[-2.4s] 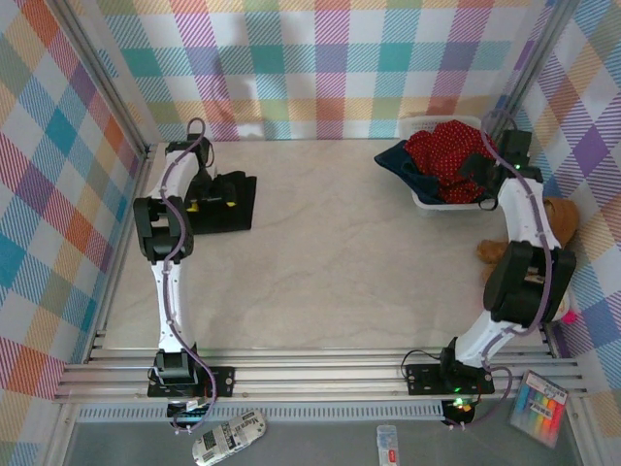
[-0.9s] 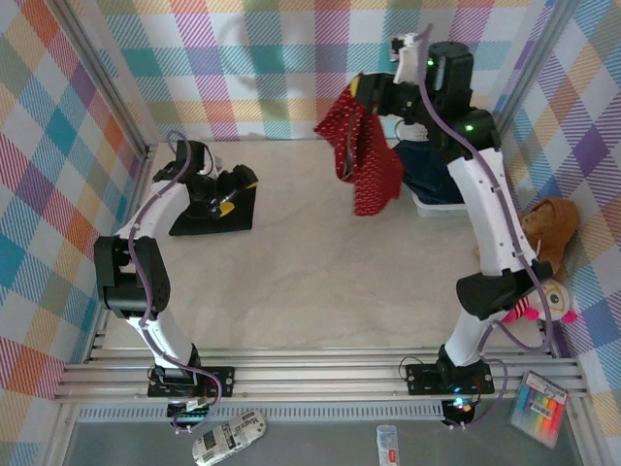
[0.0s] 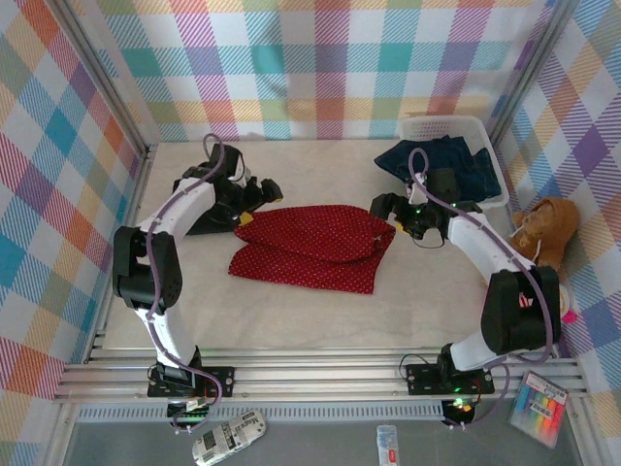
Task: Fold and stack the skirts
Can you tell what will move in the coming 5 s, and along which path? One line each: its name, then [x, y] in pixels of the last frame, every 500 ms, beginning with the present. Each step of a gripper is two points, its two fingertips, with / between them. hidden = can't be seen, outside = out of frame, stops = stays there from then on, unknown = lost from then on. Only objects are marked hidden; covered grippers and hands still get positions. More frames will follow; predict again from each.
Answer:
red polka-dot skirt: [312, 248] [312, 248] [312, 248] [314, 249] [319, 254] [324, 258] [330, 263] [326, 237] [319, 212] [325, 249] [325, 249]
robot's left gripper: [252, 218]/[277, 200] [230, 236]/[255, 216] [223, 238]/[248, 217] [220, 238]/[245, 217] [218, 238]/[244, 218] [232, 239]/[256, 222] [261, 225]/[283, 216] [281, 202]/[282, 202] [246, 134]/[246, 134] [235, 263]/[256, 252] [258, 262]/[275, 252]
robot's right gripper: [371, 212]/[394, 225] [368, 232]/[385, 246] [364, 229]/[379, 232] [365, 233]/[375, 226] [371, 239]/[372, 239] [392, 274]/[393, 274] [389, 267]/[389, 267] [394, 246]/[394, 245] [395, 183]/[395, 183] [383, 298]/[383, 298] [379, 291]/[379, 291]

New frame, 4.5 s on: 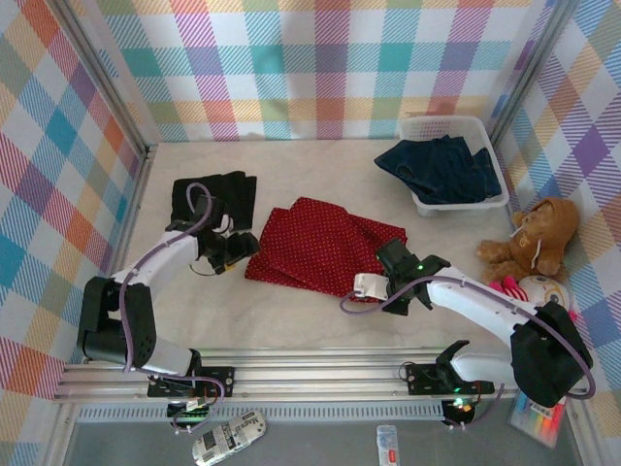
red polka-dot skirt: [325, 249] [325, 249] [325, 249] [318, 233] [289, 208] [296, 180] [292, 225] [318, 263] [320, 246] [320, 240] [320, 240]
robot's left gripper: [235, 264]/[256, 252] [258, 262]/[275, 252] [267, 261]/[274, 258] [257, 220]/[257, 220] [219, 120]/[219, 120] [199, 110]/[199, 110] [206, 112]/[206, 112] [270, 184]/[270, 184] [282, 151]/[284, 150] [271, 176]/[301, 164] [271, 250]/[295, 227]
robot's right gripper: [383, 298]/[383, 298] [379, 291]/[379, 291] [379, 290]/[379, 290] [385, 251]/[385, 251] [386, 176]/[386, 176] [393, 179]/[393, 178] [403, 192]/[404, 191] [387, 219]/[387, 218] [391, 194]/[394, 188] [376, 183]/[409, 174] [367, 217]/[390, 235]

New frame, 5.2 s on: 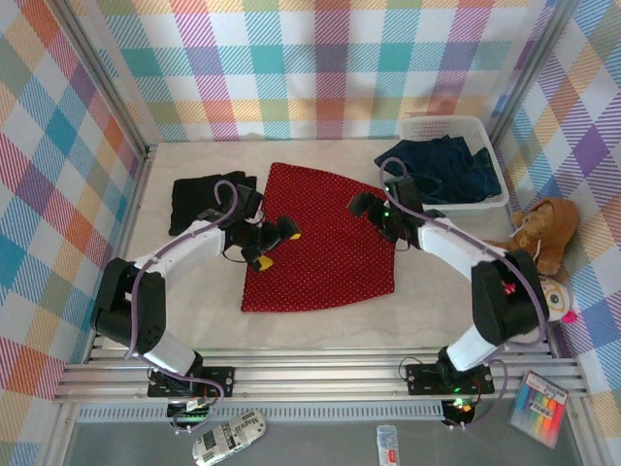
robot's left gripper: [272, 261]/[296, 237] [261, 281]/[286, 259] [263, 265]/[289, 244] [283, 286]/[308, 264] [275, 280]/[302, 262] [249, 269]/[276, 247] [229, 299]/[255, 275] [237, 303]/[257, 282] [242, 305]/[258, 288] [248, 302]/[257, 291] [249, 302]/[249, 302]
robot's right gripper: [355, 207]/[379, 225] [352, 198]/[376, 216] [352, 191]/[376, 208] [354, 236]/[379, 254] [358, 241]/[382, 260] [381, 265]/[399, 282] [382, 277]/[393, 291] [380, 278]/[388, 290] [382, 283]/[382, 284] stops

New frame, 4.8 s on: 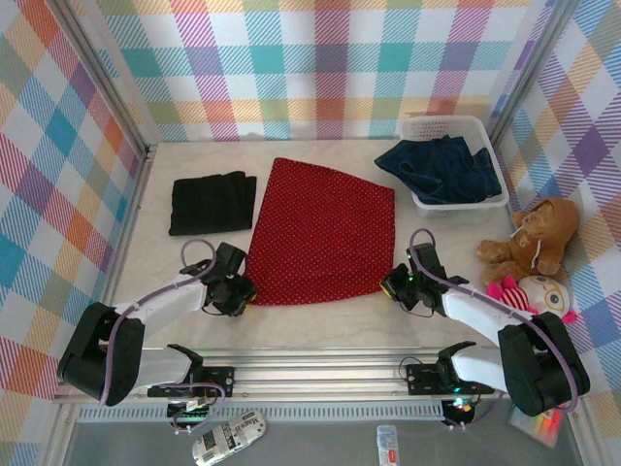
red polka-dot skirt: [320, 235] [321, 225] [317, 205] [318, 201] [321, 201] [324, 207] [327, 219] [330, 231] [332, 240] stops
robot's left gripper: [248, 303]/[252, 297] [241, 264]/[242, 264] [253, 167]/[254, 167] [265, 155]/[265, 155] [265, 180]/[290, 163] [291, 208]/[314, 192] [288, 241]/[313, 222] [294, 215]/[317, 197] [292, 207]/[316, 190] [295, 199]/[322, 184] [312, 256]/[343, 247]
robot's right gripper: [383, 285]/[383, 285] [388, 272]/[388, 272] [391, 207]/[391, 208] [388, 198]/[388, 199] [368, 185]/[390, 206] [348, 207]/[373, 223] [348, 232]/[373, 248] [339, 205]/[360, 223] [374, 208]/[399, 224] [394, 238]/[420, 256] [393, 262]/[406, 282]

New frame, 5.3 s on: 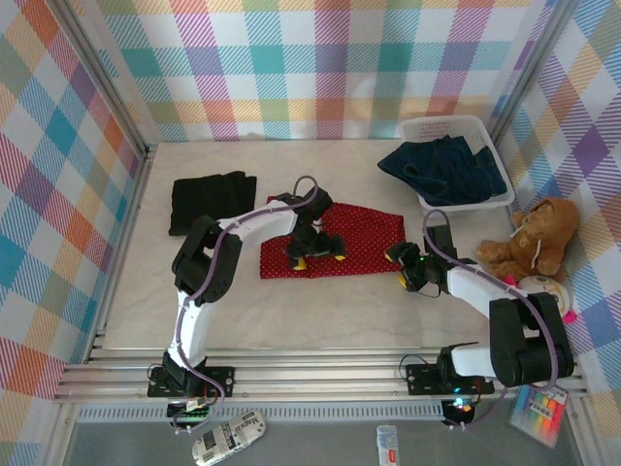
red polka-dot skirt: [332, 239] [331, 239] [330, 239] [328, 238] [310, 234] [304, 236] [303, 237] [303, 237] [303, 237] [310, 240] [318, 243]
robot's left gripper: [306, 267]/[337, 259] [305, 267]/[337, 260] [292, 259]/[323, 251] [263, 249]/[278, 242] [274, 245]/[275, 244] [271, 244]/[274, 243] [264, 246]/[272, 242] [254, 242]/[263, 237] [269, 250]/[278, 245] [286, 242]/[288, 241] [284, 259]/[293, 253]
robot's right gripper: [388, 255]/[399, 275] [390, 257]/[398, 273] [394, 255]/[394, 255] [397, 257]/[397, 257] [347, 207]/[347, 207] [284, 258]/[284, 258] [289, 264]/[294, 256] [316, 267]/[329, 252] [317, 265]/[325, 250] [330, 250]/[330, 249] [341, 273]/[348, 256]

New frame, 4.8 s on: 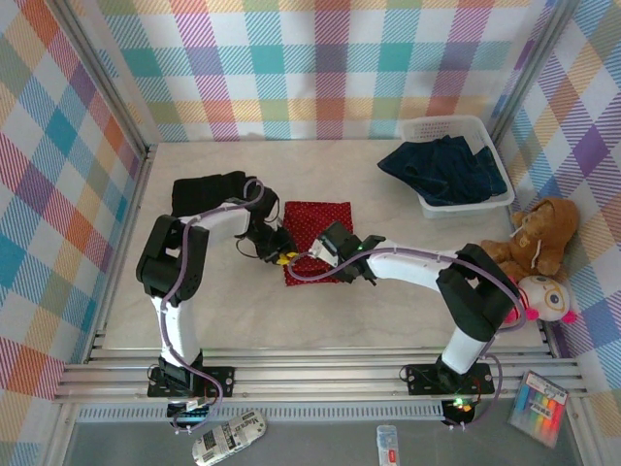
robot's left gripper: [290, 260]/[295, 257] [275, 248]/[286, 240] [309, 263]/[319, 256] [290, 236]/[305, 229] [283, 261]/[309, 244] [293, 251]/[318, 235] [280, 241]/[307, 229] [291, 260]/[316, 243] [282, 250]/[309, 236] [278, 224]/[298, 224] [286, 217]/[303, 217]
robot's right gripper: [340, 268]/[346, 257] [333, 238]/[347, 225] [335, 220]/[335, 220] [346, 262]/[353, 265] [316, 216]/[344, 222] [331, 236]/[356, 253] [336, 222]/[358, 243] [336, 229]/[359, 248] [328, 208]/[353, 210] [325, 211]/[334, 207] [314, 216]/[320, 212]

